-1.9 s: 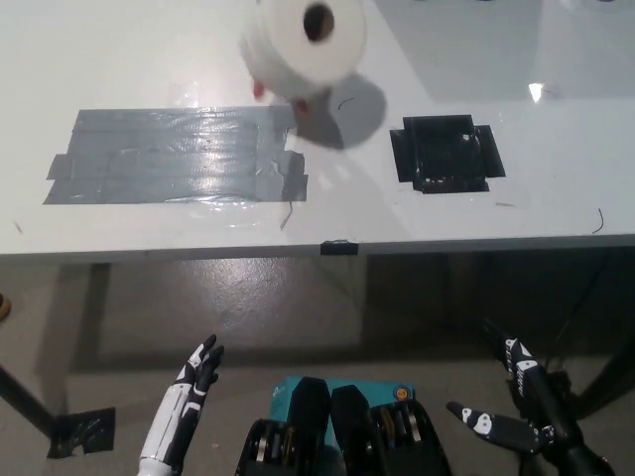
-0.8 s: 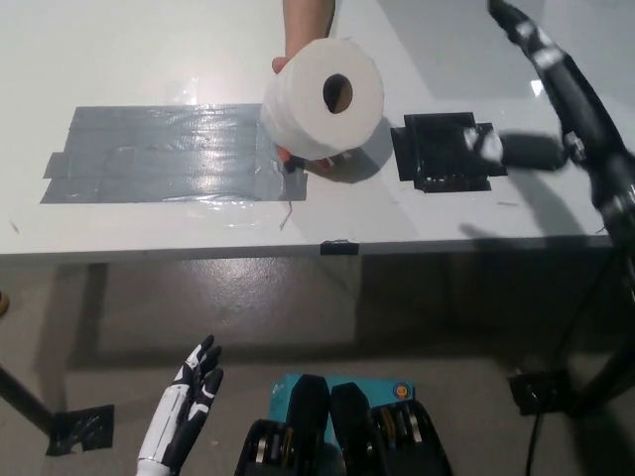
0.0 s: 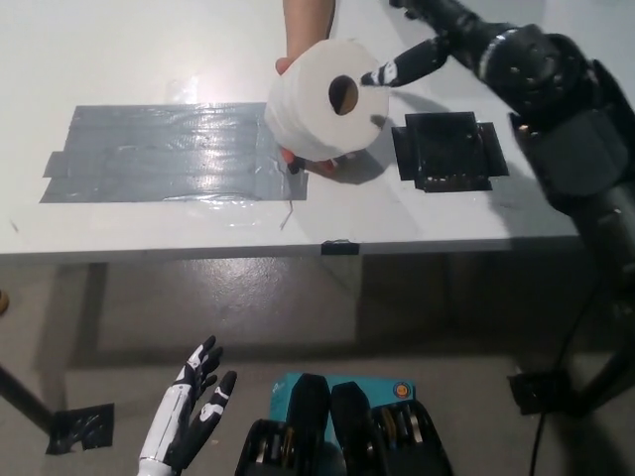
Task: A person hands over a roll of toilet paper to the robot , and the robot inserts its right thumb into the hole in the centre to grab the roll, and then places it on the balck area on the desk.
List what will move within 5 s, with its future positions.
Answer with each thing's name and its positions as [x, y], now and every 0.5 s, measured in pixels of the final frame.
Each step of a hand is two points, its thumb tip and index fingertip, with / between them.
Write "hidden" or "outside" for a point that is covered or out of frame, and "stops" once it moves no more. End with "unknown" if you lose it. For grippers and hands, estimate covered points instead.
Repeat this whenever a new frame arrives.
white toilet paper roll: [327, 100] [333, 107] [332, 111] [333, 112] [334, 115] [325, 118] [319, 121] [321, 121] [342, 119] [388, 95] [446, 44]
left robot hand: [232, 373]/[213, 337] [236, 372]/[217, 336] [243, 371]/[224, 333] [244, 368]/[226, 329] [246, 365]/[228, 326] [250, 363]/[232, 322] [254, 361]/[235, 319] [257, 355]/[238, 311] [260, 353]/[240, 308] stops
right robot hand: [363, 80]/[374, 0] [357, 100]/[360, 15] [355, 105]/[360, 12] [356, 110]/[361, 18] [343, 124]/[348, 45] [328, 127]/[339, 59] [324, 125]/[335, 69] [331, 120]/[344, 71] [360, 120]/[381, 90] [412, 106]/[430, 87] [475, 58]/[484, 43]
human hand: [281, 66]/[293, 168] [287, 72]/[300, 175] [285, 76]/[299, 178] [286, 76]/[299, 178] [287, 77]/[297, 178] [280, 81]/[292, 180] [275, 84]/[288, 182] [277, 81]/[288, 180] [315, 68]/[314, 180] [320, 78]/[339, 159] [303, 95]/[347, 138]

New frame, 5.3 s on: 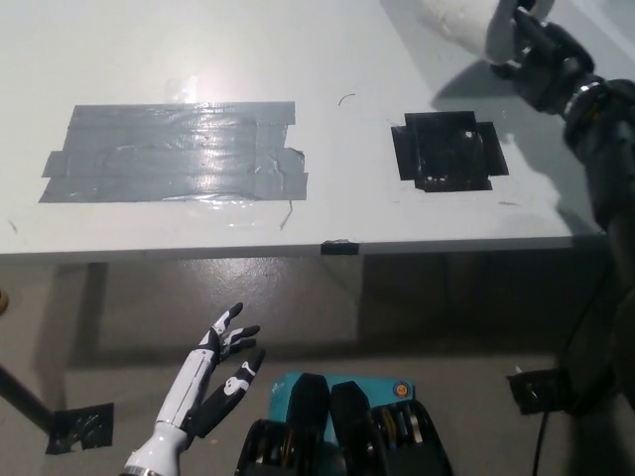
white toilet paper roll: [482, 2] [523, 72] [511, 116] [489, 115] [465, 145] [444, 165] [428, 173] stops
left robot hand: [262, 351]/[241, 304] [254, 344]/[238, 302] [254, 344]/[237, 301] [254, 344]/[237, 301] [253, 341]/[239, 299] [255, 333]/[240, 290] [256, 321]/[241, 280] [253, 314]/[242, 277] [254, 326]/[240, 289] [251, 356]/[236, 319] [226, 380]/[231, 355]
right robot hand: [517, 10]/[522, 0] [548, 80]/[571, 70] [536, 118]/[560, 95] [520, 103]/[534, 70] [511, 84]/[519, 48] [519, 46]/[531, 20] [527, 48]/[544, 0] [521, 175]/[538, 58] [493, 321]/[519, 193] [450, 395]/[493, 313] [447, 427]/[484, 346]

